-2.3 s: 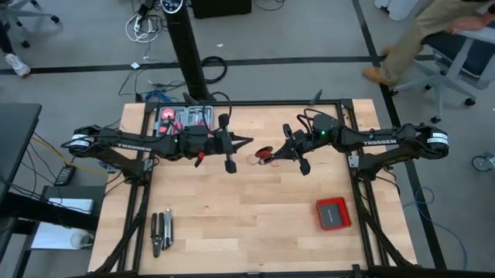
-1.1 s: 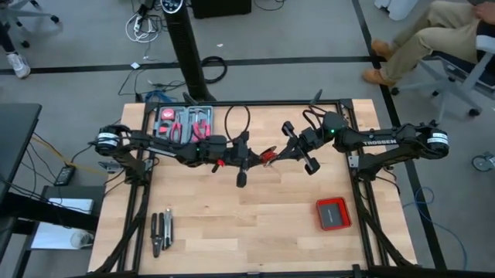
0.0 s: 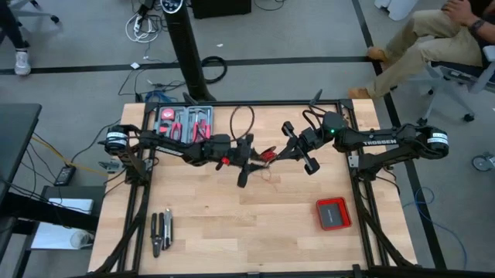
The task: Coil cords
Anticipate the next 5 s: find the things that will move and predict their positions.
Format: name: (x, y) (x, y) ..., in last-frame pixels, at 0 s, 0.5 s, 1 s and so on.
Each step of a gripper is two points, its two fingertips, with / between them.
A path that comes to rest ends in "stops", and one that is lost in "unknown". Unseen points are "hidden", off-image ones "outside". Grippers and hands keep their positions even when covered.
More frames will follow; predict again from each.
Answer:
robot's left gripper: (270, 163)/(269, 168) (270, 158)/(270, 163) (270, 161)/(270, 166) (271, 159)/(271, 160) (267, 162)/(267, 162) (264, 165)/(264, 165) (258, 163)/(258, 163) (258, 160)/(258, 160) (257, 160)/(257, 160) (259, 157)/(259, 157) (262, 151)/(262, 151)

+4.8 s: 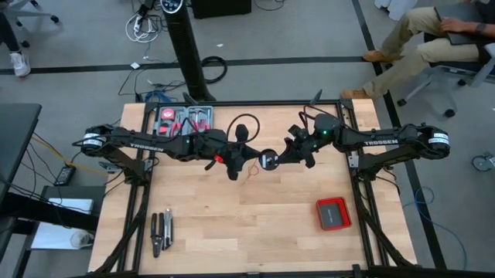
robot's left gripper: (261, 152)/(261, 152) (262, 150)/(262, 150) (260, 152)/(260, 152) (260, 152)/(260, 152) (264, 149)/(263, 151) (258, 157)/(258, 160) (262, 169)/(262, 172) (265, 170)/(264, 175) (266, 168)/(267, 171) (270, 168)/(270, 170) (266, 176)/(266, 176)

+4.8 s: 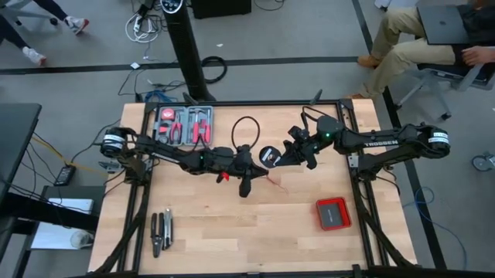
black spool of red wire: (270, 157) (274, 167) (276, 169) (277, 167) (276, 168) (276, 168) (275, 165) (275, 160) (275, 156) stops
robot's left gripper: (268, 172)/(268, 172) (262, 169)/(262, 169) (264, 162)/(264, 162) (269, 155)/(269, 155) (270, 151)/(270, 154) (271, 147)/(271, 151) (272, 149)/(272, 152) (276, 154)/(275, 157) (276, 158)/(276, 161) (275, 162)/(274, 166) (272, 164)/(271, 168)
robot's right gripper: (275, 164)/(275, 164) (281, 173)/(281, 173) (284, 176)/(284, 176) (283, 176)/(283, 176) (283, 176)/(283, 176) (283, 177)/(283, 177) (281, 176)/(281, 176) (277, 177)/(277, 177) (278, 167)/(278, 167) stops

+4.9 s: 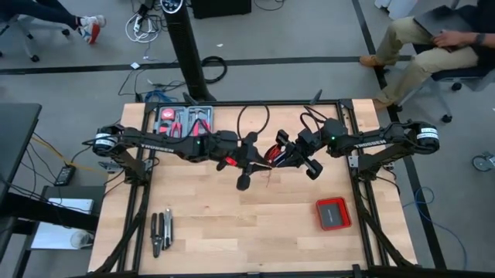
robot's left gripper: (271, 165)/(271, 168) (271, 168)/(270, 172) (274, 166)/(273, 169) (272, 165)/(271, 168) (272, 166)/(271, 169) (273, 166)/(272, 171) (273, 160)/(273, 165) (274, 158)/(273, 164) (273, 165)/(273, 165) (269, 167)/(269, 167) (261, 164)/(261, 164)

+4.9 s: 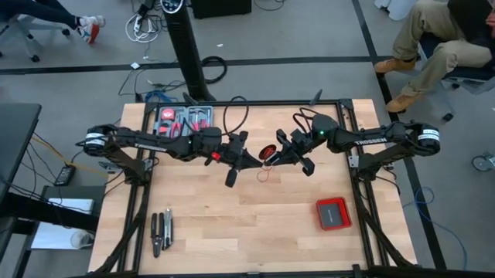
black spool of red wire: (269, 154) (270, 161) (271, 166) (272, 169) (273, 173) (273, 177) (273, 176) (273, 177) (272, 172) (270, 162) (267, 152)
robot's left gripper: (262, 165)/(262, 165) (260, 165)/(260, 165) (260, 162)/(260, 162) (263, 157)/(263, 157) (269, 156)/(269, 157) (270, 148)/(270, 154) (270, 148)/(270, 154) (270, 145)/(271, 151) (264, 165)/(263, 171) (264, 190)/(263, 196) (272, 181)/(273, 187)
robot's right gripper: (272, 163)/(272, 163) (275, 168)/(275, 168) (277, 176)/(277, 176) (278, 178)/(278, 178) (280, 184)/(280, 184) (280, 186)/(280, 186) (280, 188)/(280, 188) (281, 188)/(281, 188) (281, 187)/(281, 187) (273, 173)/(273, 173) (270, 161)/(270, 161)

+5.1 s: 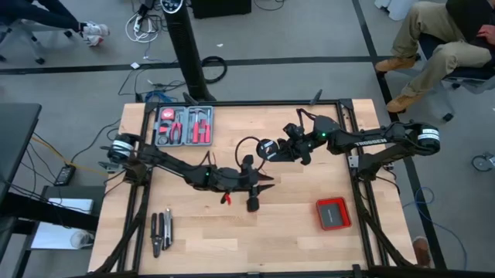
black spool of red wire: (267, 150) (267, 150) (267, 153) (268, 160) (271, 166) (274, 173) (275, 177) (276, 175) (277, 170) stops
robot's left gripper: (273, 179)/(274, 185) (267, 160)/(269, 165) (257, 150)/(261, 154) (257, 151)/(259, 155) (261, 159)/(264, 164) (266, 164)/(267, 170) (266, 161)/(266, 167) (271, 153)/(272, 159) (272, 155)/(273, 162) (273, 157)/(273, 164) (269, 169)/(268, 176)
robot's right gripper: (270, 160)/(270, 160) (270, 160)/(270, 160) (270, 162)/(269, 162) (271, 171)/(271, 171) (275, 177)/(275, 177) (280, 185)/(280, 185) (282, 187)/(282, 187) (283, 186)/(283, 186) (284, 181)/(284, 181) stops

